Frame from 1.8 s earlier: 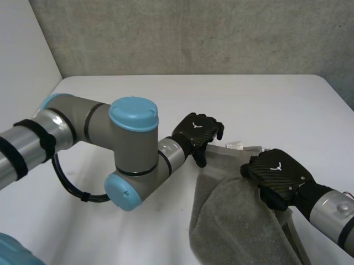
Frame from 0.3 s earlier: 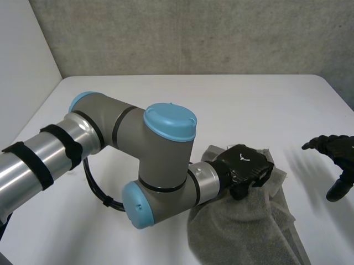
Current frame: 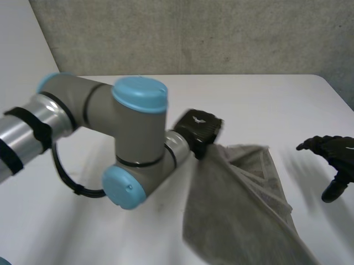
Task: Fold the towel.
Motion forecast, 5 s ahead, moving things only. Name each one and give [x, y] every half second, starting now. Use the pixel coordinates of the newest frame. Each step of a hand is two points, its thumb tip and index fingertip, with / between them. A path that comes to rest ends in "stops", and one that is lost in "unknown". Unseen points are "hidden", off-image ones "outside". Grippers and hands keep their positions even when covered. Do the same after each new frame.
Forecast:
gray towel: [241, 211] [213, 193] [185, 193] [185, 193] [200, 173] [209, 166] [209, 174] [209, 174] [209, 174] [208, 172] [203, 158]
left hand: [200, 156]/[215, 144] [118, 142]/[128, 131] [71, 155]/[81, 144] [74, 160]/[82, 147] [101, 167]/[111, 152] [124, 173]/[136, 144] [135, 172]/[154, 129] [140, 170]/[163, 141] [137, 171]/[155, 150] [129, 165]/[146, 145] [111, 139]/[125, 115]
right hand: [325, 200]/[297, 149] [264, 213]/[232, 161] [232, 258]/[190, 203] [215, 247]/[188, 221] [238, 180]/[213, 162] [251, 149]/[228, 122] [238, 170]/[220, 123] [223, 179]/[217, 139] [224, 174]/[222, 140] [226, 165]/[223, 141] [259, 146]/[247, 132]

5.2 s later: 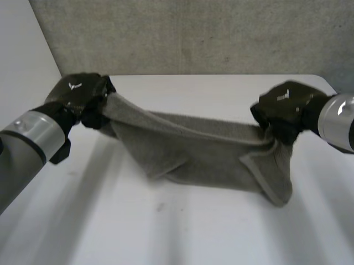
gray towel: [200, 150] [195, 83] [186, 91] [177, 119] [174, 130] [174, 130] [174, 131] [174, 132] [174, 132] [177, 129] [180, 126]
left hand: [101, 124]/[112, 97] [101, 49]/[106, 25] [101, 76]/[105, 54] [102, 128]/[105, 107] [100, 145]/[103, 125] [99, 143]/[102, 122] [99, 144]/[102, 124] [98, 145]/[102, 124] [98, 145]/[102, 124] [99, 152]/[103, 131] [100, 160]/[105, 138]
right hand: [278, 138]/[261, 125] [286, 40]/[275, 25] [271, 73]/[259, 50] [250, 140]/[235, 106] [232, 166]/[222, 125] [216, 167]/[213, 126] [236, 162]/[232, 135] [232, 163]/[227, 137] [212, 167]/[207, 136] [236, 148]/[230, 125] [261, 128]/[252, 114]

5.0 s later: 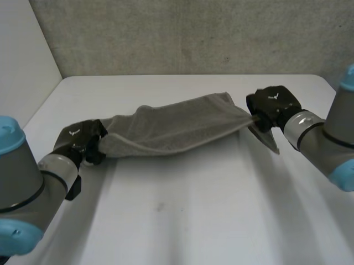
gray towel: [180, 126] [179, 144] [177, 161] [175, 169] [173, 170] [171, 170] [171, 170] [188, 145] [207, 160] [203, 148] [198, 136]
left hand: [100, 160]/[105, 138] [107, 177]/[120, 151] [115, 194]/[136, 165] [115, 201]/[138, 173] [110, 203]/[132, 177] [105, 203]/[127, 178] [101, 202]/[124, 177] [82, 146]/[96, 124] [67, 149]/[79, 131] [70, 140]/[79, 125] [72, 131]/[80, 119]
right hand: [261, 128]/[252, 114] [263, 150]/[249, 134] [266, 172]/[245, 154] [267, 181]/[243, 162] [267, 181]/[243, 162] [267, 181]/[243, 162] [267, 181]/[243, 162] [307, 124]/[286, 103] [335, 135]/[306, 114] [312, 142]/[286, 123] [289, 150]/[266, 132]

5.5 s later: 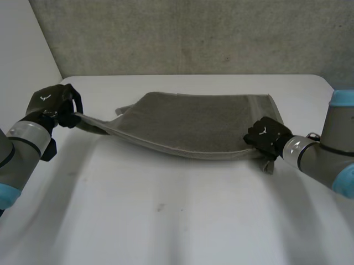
gray towel: [194, 124] [194, 124] [194, 122] [194, 124] [194, 118] [198, 134] [204, 148] [196, 141] stops
left hand: [74, 123]/[80, 113] [74, 123]/[79, 113] [70, 119]/[76, 109] [69, 118]/[74, 108] [68, 120]/[73, 109] [72, 138]/[78, 127] [84, 141]/[91, 129] [102, 121]/[107, 109] [112, 131]/[114, 95] [110, 138]/[113, 94] [108, 144]/[113, 94]
right hand: [267, 157]/[247, 141] [272, 158]/[266, 142] [280, 152]/[270, 132] [279, 162]/[273, 142] [298, 146]/[284, 123] [320, 144]/[297, 121] [313, 134]/[291, 117] [277, 117]/[264, 104] [277, 115]/[262, 95] [287, 130]/[273, 112] [298, 145]/[285, 129]

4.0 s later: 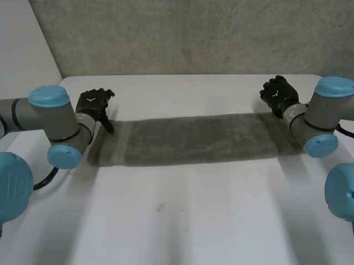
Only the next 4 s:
gray towel: [196, 140] [196, 140] [196, 140] [227, 143] [222, 144] [207, 145] [204, 145] [208, 148] [202, 152]
left hand: [112, 131]/[114, 95] [110, 138]/[113, 94] [108, 144]/[113, 94] [108, 148]/[113, 95] [107, 148]/[112, 94] [107, 150]/[113, 96] [111, 152]/[117, 98] [116, 147]/[123, 92] [133, 129]/[138, 71]
right hand: [277, 115]/[262, 95] [287, 130]/[273, 112] [298, 145]/[285, 129] [339, 145]/[329, 127] [246, 119]/[229, 97] [194, 140]/[175, 119] [236, 161]/[220, 141] [254, 143]/[237, 122] [216, 141]/[196, 118]

